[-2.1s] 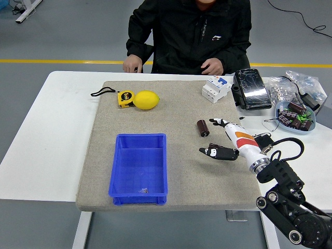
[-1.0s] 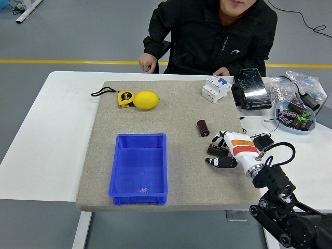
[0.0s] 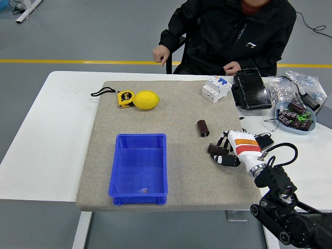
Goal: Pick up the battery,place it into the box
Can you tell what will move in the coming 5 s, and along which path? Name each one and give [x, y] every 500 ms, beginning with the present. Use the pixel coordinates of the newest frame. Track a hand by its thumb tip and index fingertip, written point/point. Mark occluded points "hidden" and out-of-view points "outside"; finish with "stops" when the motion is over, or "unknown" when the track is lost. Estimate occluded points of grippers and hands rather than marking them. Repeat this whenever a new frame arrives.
dark brown cylindrical battery: [218, 150] [217, 146] [193, 134] [139, 153] [135, 173] stops
white and black robot hand: [211, 155]/[217, 145] [209, 151]/[216, 141] [186, 140]/[192, 128] [132, 158]/[135, 142] [129, 165]/[127, 143] [151, 142]/[147, 121] [193, 138]/[187, 114] [199, 144]/[192, 120] [200, 148]/[194, 124] [199, 149]/[190, 125] [197, 145]/[190, 122]
human hand on the left: [162, 66]/[158, 62] [163, 66]/[158, 63] [164, 69]/[159, 66] [169, 74]/[162, 75] outside outside outside outside outside outside outside
human hand on the right: [224, 68]/[226, 73] [227, 72]/[229, 75] [227, 72]/[229, 75] [233, 75]/[236, 77] outside [248, 42]/[247, 48] outside outside outside outside outside

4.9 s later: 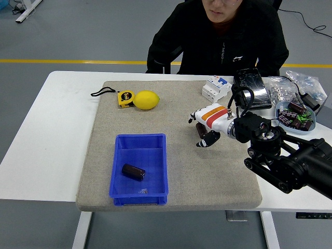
dark brown cylindrical battery: [202, 130] [202, 131] [204, 134] [209, 136] [218, 139] [216, 139] [213, 139] [212, 139] [211, 136] [206, 128] [160, 133]
white and black robot hand: [197, 145]/[189, 122] [200, 146]/[195, 124] [201, 149]/[196, 128] [205, 150]/[202, 132] [212, 147]/[212, 135] [213, 150]/[207, 133] [216, 148]/[209, 129] [214, 148]/[207, 130] [212, 145]/[207, 127] [208, 139]/[203, 119] [162, 145]/[155, 123]

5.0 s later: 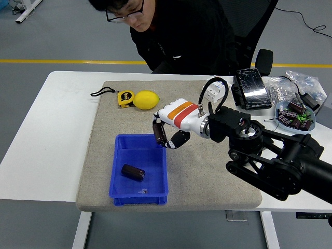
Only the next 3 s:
dark brown cylindrical battery: [133, 172] [132, 174] [133, 182] [130, 182] [132, 182] [138, 183] [136, 182]
dark brown cylindrical battery: [160, 133] [143, 165] [154, 157] [145, 157] [140, 157] hidden hidden
white and black robot hand: [162, 145]/[155, 123] [149, 170]/[130, 143] [150, 162]/[135, 126] [160, 141]/[161, 126] [172, 134]/[175, 130] [180, 137]/[184, 134] [194, 139]/[198, 136]
human hand on the left: outside outside [159, 66]/[154, 67] [140, 76]/[135, 80] [145, 146]/[132, 157] [147, 169]/[123, 188] [143, 177]/[129, 183]

